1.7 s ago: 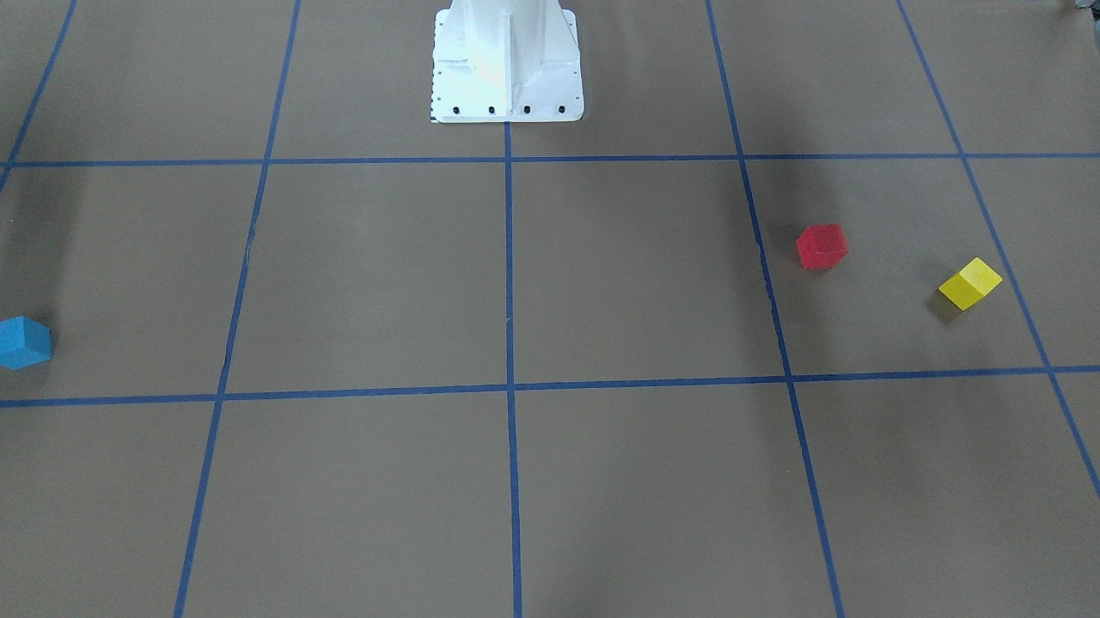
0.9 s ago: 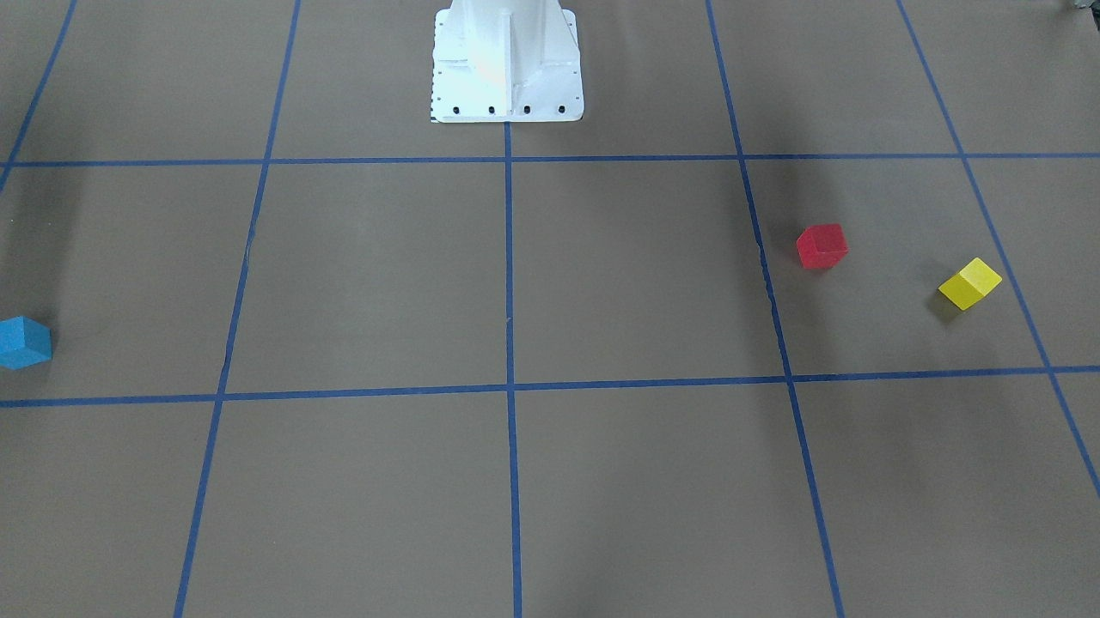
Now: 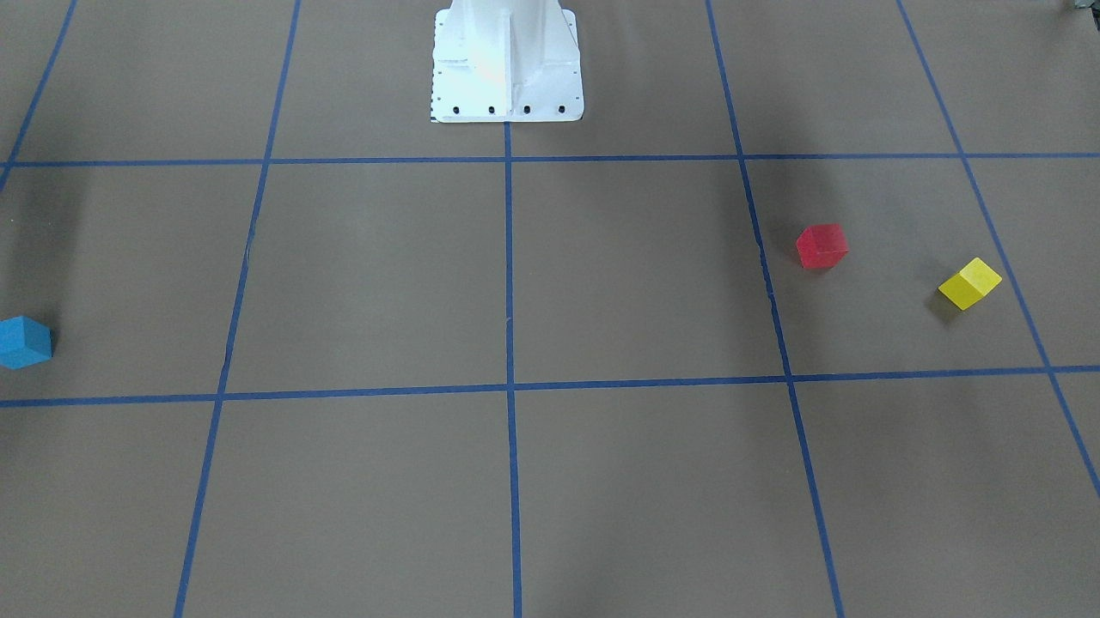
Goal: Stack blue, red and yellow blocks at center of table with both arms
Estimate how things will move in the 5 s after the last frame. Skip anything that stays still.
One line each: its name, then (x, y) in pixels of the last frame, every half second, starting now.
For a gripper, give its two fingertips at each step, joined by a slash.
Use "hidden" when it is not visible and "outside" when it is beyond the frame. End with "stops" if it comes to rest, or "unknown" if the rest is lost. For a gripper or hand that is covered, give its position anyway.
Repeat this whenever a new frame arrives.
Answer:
blue block: (22, 342) (22, 342) (22, 342) (22, 342) (22, 342) (22, 342) (42, 341) (74, 340) (271, 318) (405, 314) (498, 310)
robot's right gripper: outside (0, 303)/outside (25, 316)/outside (38, 328)/outside (48, 329)/outside (49, 330)/outside (47, 334)/(9, 348) (130, 323)/(88, 337) (393, 301)/(353, 307) (494, 311)/(458, 315) (525, 299)/(491, 302)

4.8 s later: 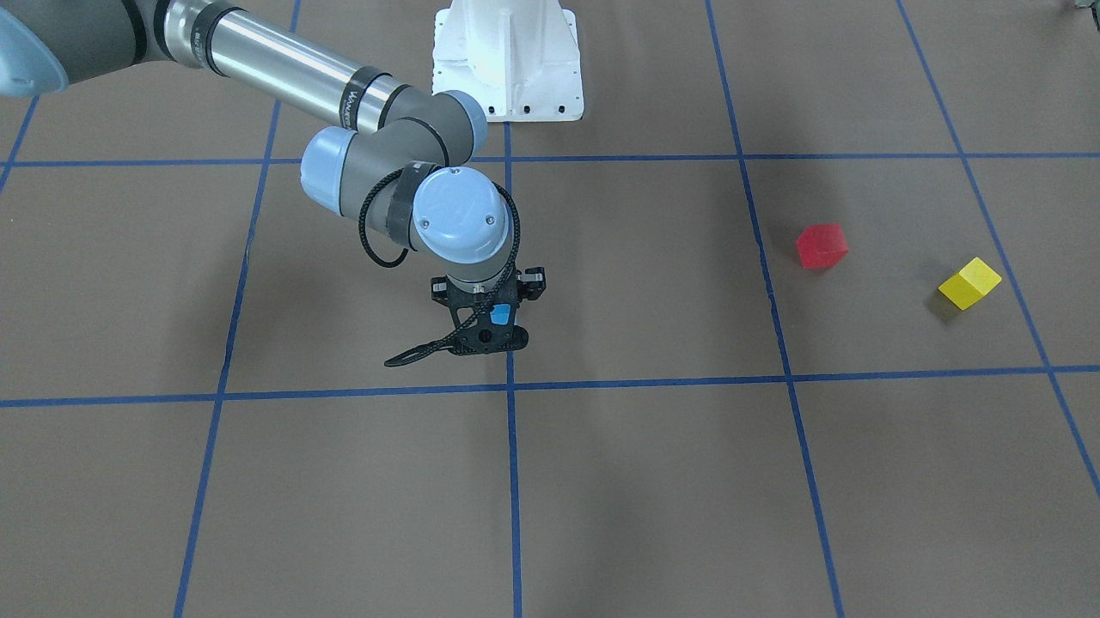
blue block: (495, 311) (505, 308) (514, 306) stops
robot's left gripper: outside outside outside outside (1062, 212)/(994, 213) (896, 224)/(838, 230) (870, 236)/(814, 242) (873, 247)/(816, 252) (866, 248)/(810, 253) (853, 250)/(800, 254) (834, 240)/(802, 242)
robot's right gripper: (518, 302)/(483, 305) (533, 295)/(499, 299) (546, 296)/(501, 301) (531, 301)/(469, 308) (380, 316)/(313, 329) (213, 313)/(139, 332) (25, 314)/outside outside outside outside outside

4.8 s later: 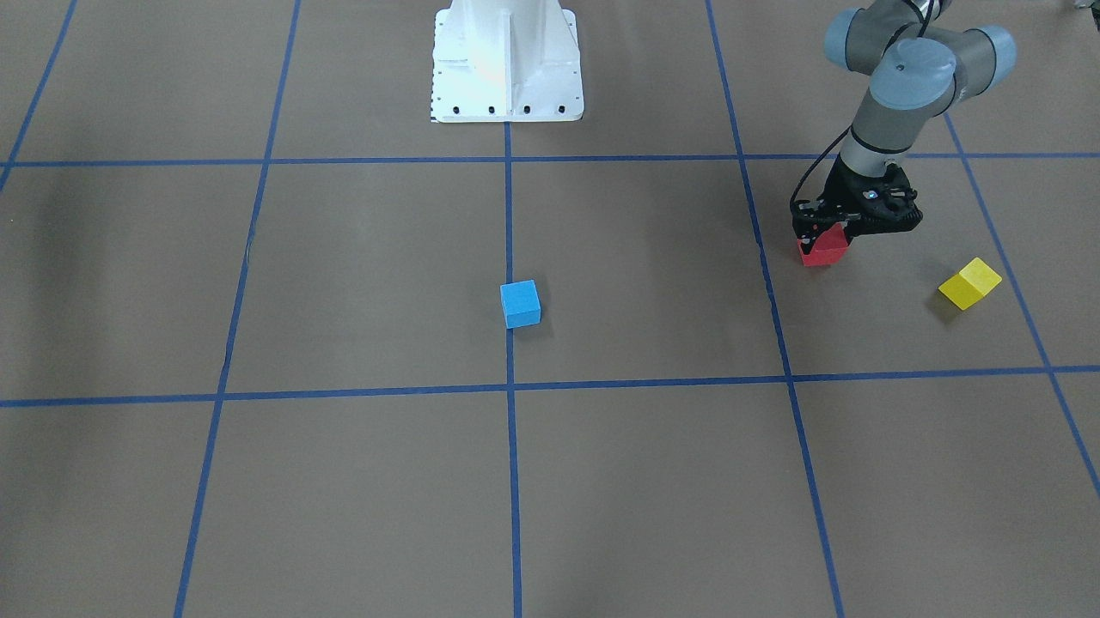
red block: (823, 244) (760, 242) (697, 240) (632, 246) (567, 271) (529, 285) hidden hidden hidden hidden hidden
robot's left gripper: (841, 248)/(805, 251) (800, 225)/(767, 226) (696, 233)/(658, 235) (588, 273)/(548, 276) (558, 290)/(520, 292) (548, 286)/(510, 290) (537, 291)/(501, 296) (538, 293)/(502, 298) (540, 293)/(504, 298) (548, 286)/(489, 294) (561, 263)/(494, 269)

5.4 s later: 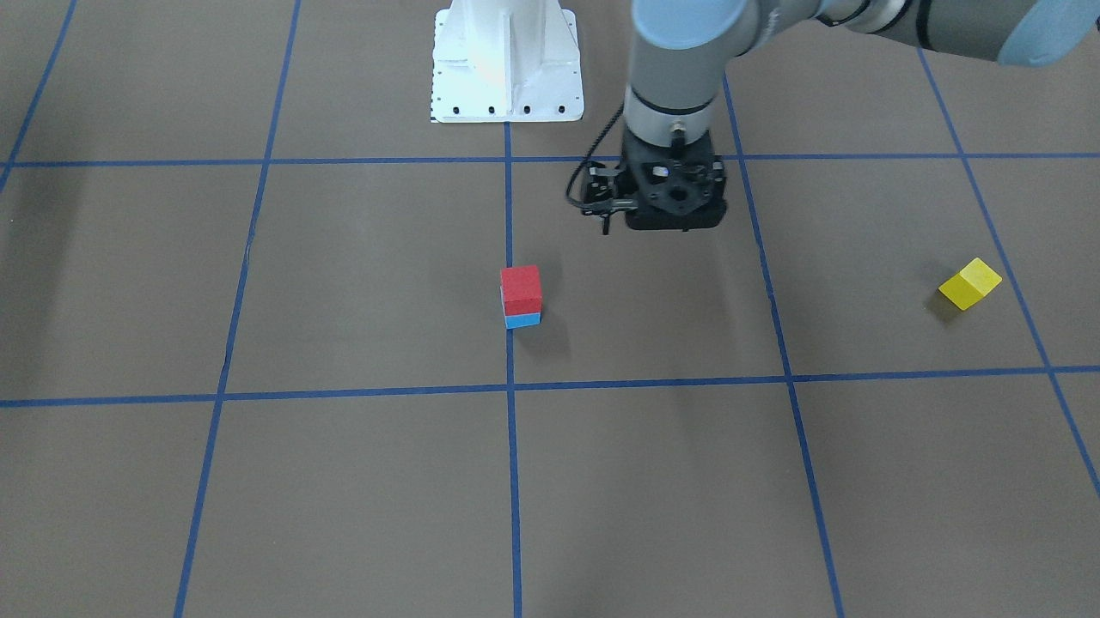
robot's left gripper: (681, 228)/(609, 229) (964, 231)/(883, 232) (1037, 254)/(960, 254) (1061, 263)/(997, 274) (1054, 277)/(1009, 300) (1049, 284)/(1009, 309) (1030, 281)/(989, 305) (1014, 279)/(973, 301) (998, 276)/(956, 298) (984, 272)/(946, 290) (970, 268)/(943, 280)

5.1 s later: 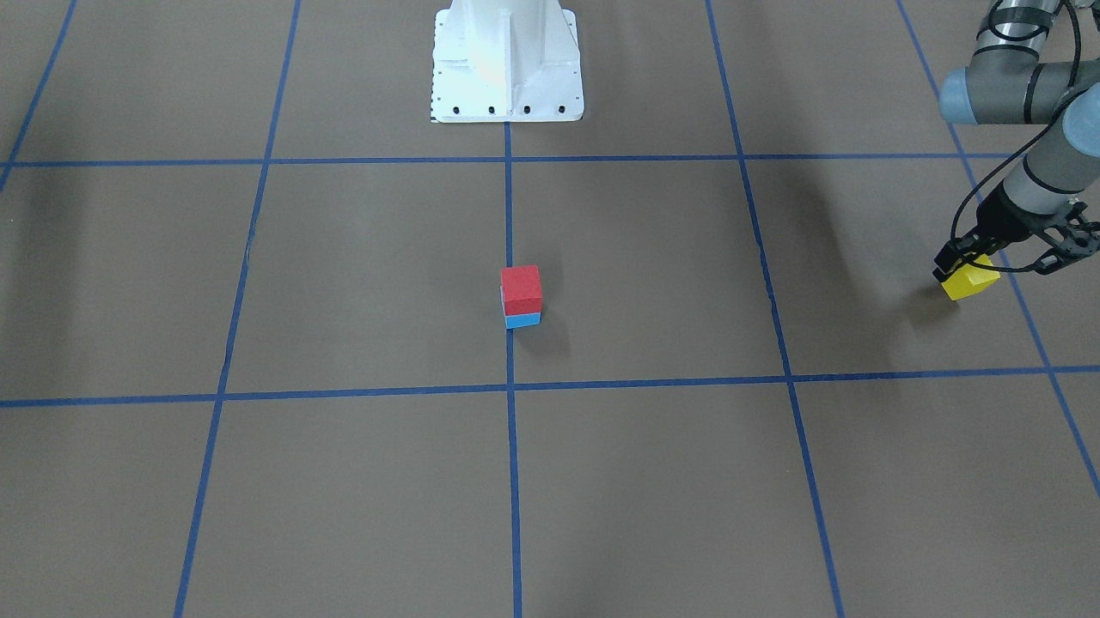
yellow block: (969, 276) (841, 254) (712, 231) (602, 234) (525, 253) (515, 265) stops
robot's left gripper: (966, 267)/(939, 278) (909, 261)/(878, 266) (736, 226)/(696, 228) (587, 209)/(547, 212) (541, 246)/(502, 252) (533, 255)/(495, 262) (534, 254)/(496, 262) (536, 255)/(498, 263) (538, 256)/(500, 264) (538, 257)/(501, 265) (548, 250)/(490, 262)

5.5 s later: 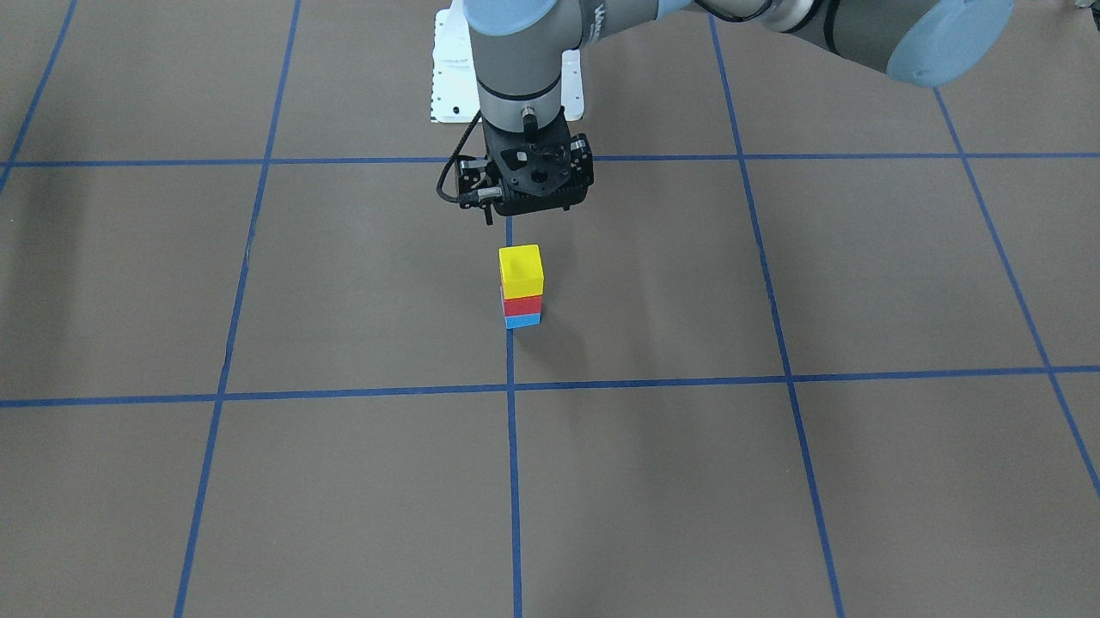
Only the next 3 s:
robot's left gripper: (562, 209)/(493, 220) (739, 210)/(659, 214) (1016, 280)/(937, 275) outside outside outside outside

